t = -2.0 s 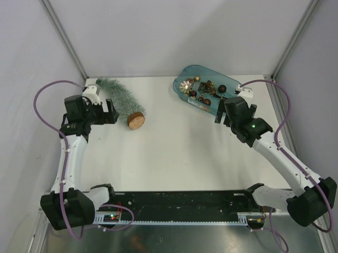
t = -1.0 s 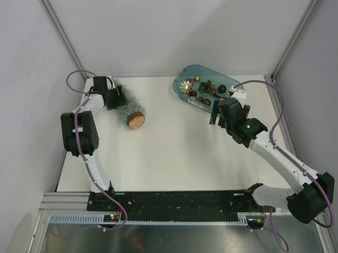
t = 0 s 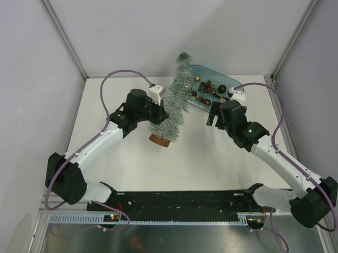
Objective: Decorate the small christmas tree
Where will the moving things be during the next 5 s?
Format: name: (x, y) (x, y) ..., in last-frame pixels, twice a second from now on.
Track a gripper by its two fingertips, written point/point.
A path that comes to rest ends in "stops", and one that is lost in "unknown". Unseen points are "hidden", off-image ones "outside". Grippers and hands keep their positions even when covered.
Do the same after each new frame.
small frosted green Christmas tree: (173, 105) (179, 108) (177, 112) (176, 109) (159, 127) (158, 127) (160, 128) (158, 122) (157, 133) (154, 138) (163, 143)
robot's left gripper: (168, 115)/(168, 116) (172, 120)/(173, 121) (173, 124)/(174, 124) (157, 112)/(169, 120) (133, 107)/(147, 112) (125, 115)/(141, 117) (127, 111)/(142, 112) (127, 101)/(142, 102) (125, 102)/(140, 104) (123, 103)/(138, 105) (121, 106)/(137, 108)
robot's right gripper: (210, 117)/(228, 120) (189, 102)/(203, 102) (185, 100)/(190, 101) (181, 107)/(181, 107) (168, 117)/(168, 117) (160, 122)/(160, 122) (159, 124)/(159, 124) (163, 120)/(163, 120) (159, 136)/(159, 136) (161, 148)/(162, 147) (169, 148)/(184, 139)

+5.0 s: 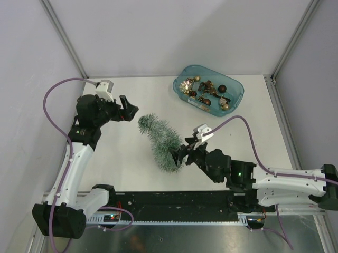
robot's left gripper: (121, 106)/(137, 108) (123, 108)/(139, 109) (124, 110)/(140, 111) (126, 112)/(141, 113) (126, 113)/(141, 115) (126, 114)/(141, 116) (126, 115)/(141, 117) stops
robot's right gripper: (169, 147)/(185, 139) (189, 126)/(206, 121) (207, 107)/(221, 112) (204, 104)/(215, 110) (201, 96)/(211, 103) (205, 98)/(208, 99) (209, 92)/(209, 92) (202, 61)/(202, 61) (197, 101)/(210, 108) (201, 99)/(212, 108) (203, 97)/(208, 103)

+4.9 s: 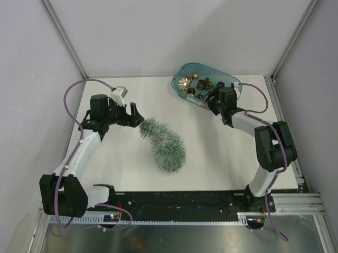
thin wire string lights with clear battery box: (204, 95) (204, 95) (204, 95) (200, 85) (195, 71) (192, 63) (188, 63) (186, 63) (186, 63) (189, 61) (159, 59)
robot's left gripper: (129, 115)/(143, 119) (129, 115)/(143, 119) (128, 117)/(143, 120) (128, 117)/(143, 120) (132, 114)/(145, 118) (154, 83)/(165, 91) (185, 81)/(190, 93) (187, 71)/(194, 83) (200, 73)/(200, 74) (190, 63)/(190, 63) (164, 36)/(164, 36)
robot's right gripper: (203, 97)/(209, 105) (205, 99)/(206, 99) (206, 94)/(206, 94) (198, 64)/(198, 64) (186, 26)/(186, 26) (184, 12)/(184, 12) (178, 18)/(178, 18) (178, 21)/(178, 21) (178, 24)/(178, 24) (197, 27)/(197, 27) (212, 37)/(212, 37)

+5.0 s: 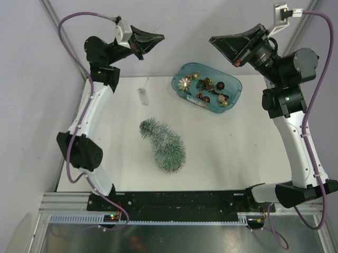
thin wire string lights with clear battery box: (158, 59) (157, 96) (161, 112) (166, 116) (171, 119) (178, 121) (182, 122) (190, 127) (194, 128) (197, 128) (198, 137)
robot's left gripper: (163, 36)/(163, 36) (145, 104)/(145, 104) (141, 115)/(141, 115) (135, 114)/(141, 119) (145, 129)/(151, 136) (147, 131)/(154, 139) (144, 117)/(151, 127) (130, 102)/(141, 113) (121, 93)/(136, 105) (119, 91)/(135, 108) (135, 106)/(143, 131)
robot's right gripper: (212, 37)/(212, 37) (199, 61)/(199, 61) (194, 87)/(194, 87) (196, 91)/(196, 91) (203, 88)/(203, 88) (217, 85)/(217, 85) (224, 90)/(224, 90) (246, 88)/(246, 88) (247, 89)/(247, 89) (238, 100)/(238, 100) (230, 125)/(230, 125)

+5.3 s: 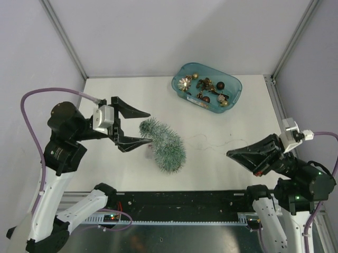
thin wire string lights with clear battery box: (200, 144) (203, 159) (199, 145) (201, 141) stops
robot's left gripper: (151, 115)/(153, 139) (147, 96)/(150, 125) (189, 104)/(183, 135) (204, 128)/(199, 154) (205, 140)/(205, 142) (209, 125)/(209, 125) (216, 120)/(216, 120) (220, 123)/(219, 124) (211, 118)/(209, 122) (184, 98)/(196, 131) (188, 113)/(195, 149)
robot's right gripper: (228, 150)/(228, 150) (233, 178)/(233, 178) (220, 147)/(220, 147) (224, 139)/(224, 139) (222, 138)/(222, 138) (222, 135)/(222, 135) (222, 135)/(222, 135) (221, 135)/(221, 135) (221, 135)/(221, 135) (222, 136)/(222, 136) (222, 129)/(222, 129)

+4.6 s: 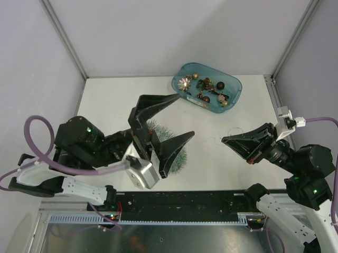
small frosted green Christmas tree: (165, 145) (165, 145) (165, 145) (165, 145) (165, 145) (165, 145) (165, 145) (165, 145) (165, 145) (171, 141) (176, 148)
thin wire string lights with clear battery box: (201, 140) (201, 140) (207, 154) (207, 168) (210, 177) (212, 181) (212, 181) (207, 173) (204, 166) (209, 170) (212, 175)
robot's left gripper: (180, 96)/(194, 132) (187, 109)/(195, 144) (156, 47)/(177, 72) (172, 95)/(181, 126) (206, 131)/(207, 158) (223, 151)/(219, 178) (227, 167)/(224, 180) (203, 181)/(202, 184) (186, 170)/(180, 196) (194, 153)/(195, 178) (219, 153)/(221, 180)
robot's right gripper: (222, 137)/(222, 137) (222, 128)/(222, 128) (233, 159)/(233, 159) (236, 184)/(236, 184) (239, 199)/(239, 199) (241, 204)/(241, 204) (241, 203)/(241, 203) (235, 191)/(235, 191) (224, 178)/(224, 178) (235, 190)/(235, 190) (238, 195)/(238, 195)

